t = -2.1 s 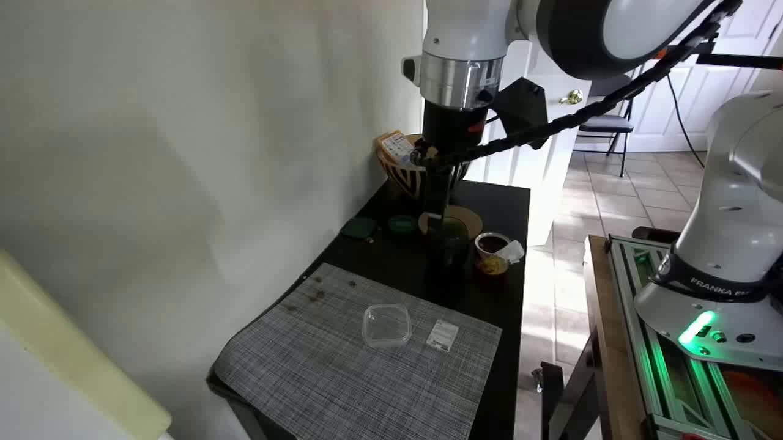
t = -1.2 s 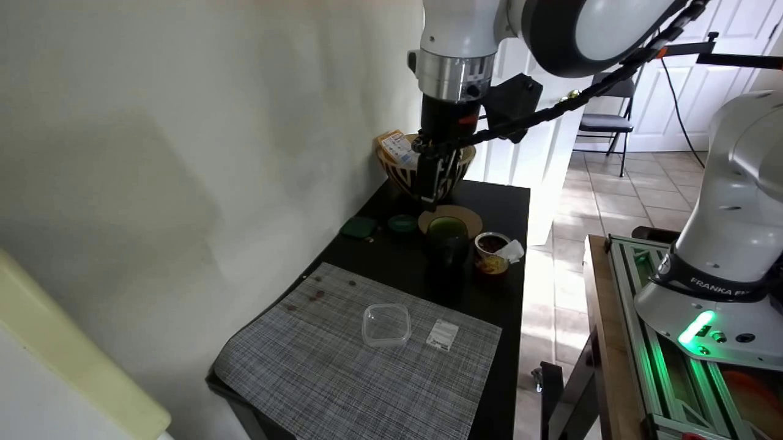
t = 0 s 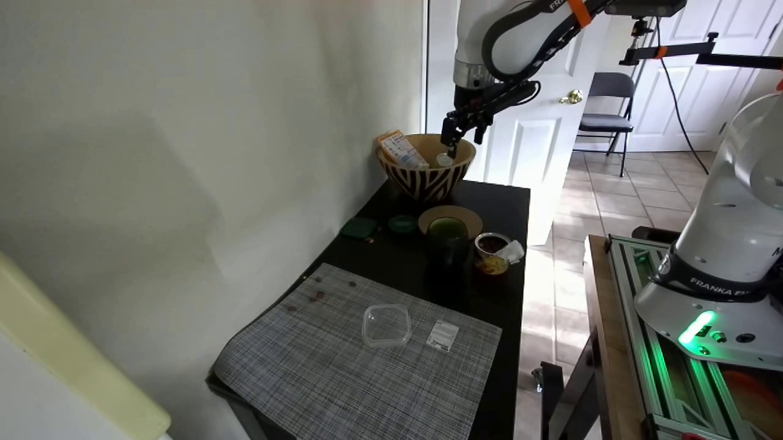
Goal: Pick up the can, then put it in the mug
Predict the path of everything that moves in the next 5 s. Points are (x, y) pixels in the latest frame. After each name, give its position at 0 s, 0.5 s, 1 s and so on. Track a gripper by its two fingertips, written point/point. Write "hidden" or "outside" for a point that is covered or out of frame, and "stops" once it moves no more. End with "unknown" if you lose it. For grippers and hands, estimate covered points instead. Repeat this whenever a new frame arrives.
yellow and blue can: (438, 176) (438, 176) (438, 176) (438, 176) (438, 176) (438, 176) (438, 176) (435, 168) (432, 144) (435, 117) (446, 122)
gripper: (476, 143)/(453, 156) (488, 133)/(461, 147) (476, 142)/(447, 152) (463, 139)/(435, 147) (459, 152)/(431, 158) (458, 156)/(431, 162) (452, 162)/(432, 167) (450, 161)/(432, 166) (445, 126)/(427, 128) (446, 93)/(426, 92) (470, 106)/(450, 104)

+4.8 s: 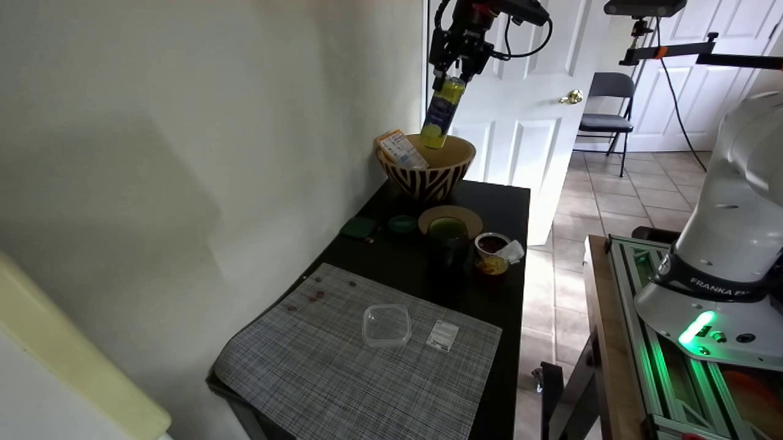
yellow and blue can: (442, 114) (451, 134) (461, 154) (468, 172) (463, 181) (459, 190) (458, 198) (454, 201) (452, 210) (451, 216) (447, 220)
gripper: (458, 93)/(438, 91) (477, 119)/(458, 118) (481, 135)/(463, 140) (477, 150)/(460, 156) (473, 159)/(455, 166) (469, 168)/(451, 176) (467, 176)/(449, 184) (464, 181)/(447, 189) (461, 187)/(443, 196) (460, 193)/(442, 202) (455, 198)/(437, 207)

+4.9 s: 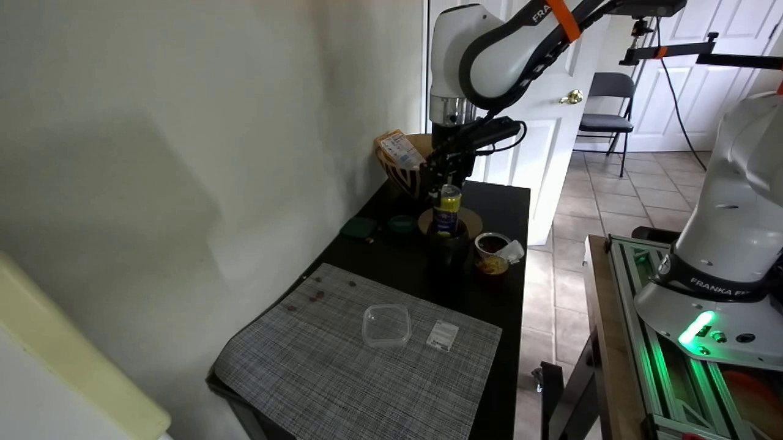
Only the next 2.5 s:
yellow and blue can: (447, 219) (447, 225) (449, 231) (449, 235) stops
gripper: (455, 196)/(437, 205) (457, 203)/(439, 213) (457, 208)/(440, 217) (457, 212)/(440, 221) (458, 211)/(439, 222) (456, 192)/(428, 205)

